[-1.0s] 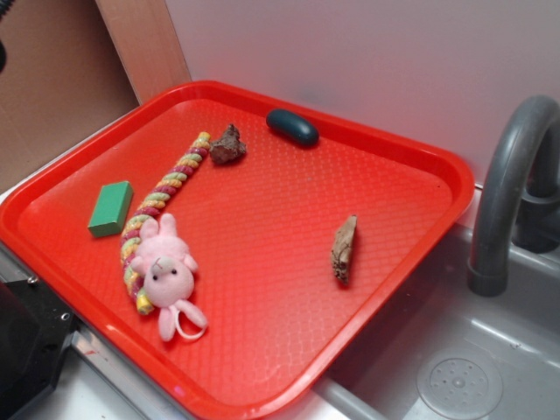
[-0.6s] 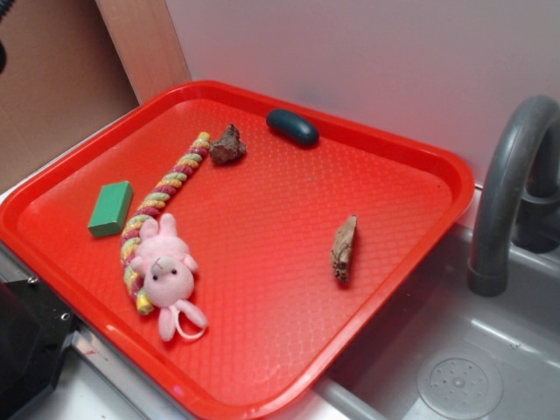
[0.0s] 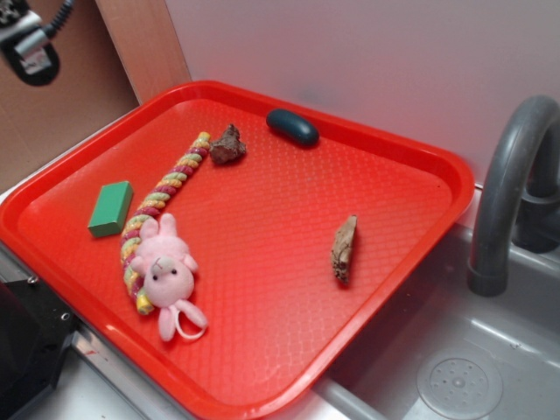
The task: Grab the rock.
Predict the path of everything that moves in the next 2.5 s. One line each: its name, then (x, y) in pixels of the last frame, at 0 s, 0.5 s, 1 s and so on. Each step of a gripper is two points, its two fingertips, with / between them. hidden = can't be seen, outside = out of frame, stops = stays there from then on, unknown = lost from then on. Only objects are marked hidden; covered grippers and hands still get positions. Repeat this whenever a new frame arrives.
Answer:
robot's right gripper: (9, 21)/(42, 45) (125, 43)/(133, 74) (197, 64)/(202, 96) (225, 91)/(226, 128) (215, 103)/(218, 140) (223, 109)/(226, 133)

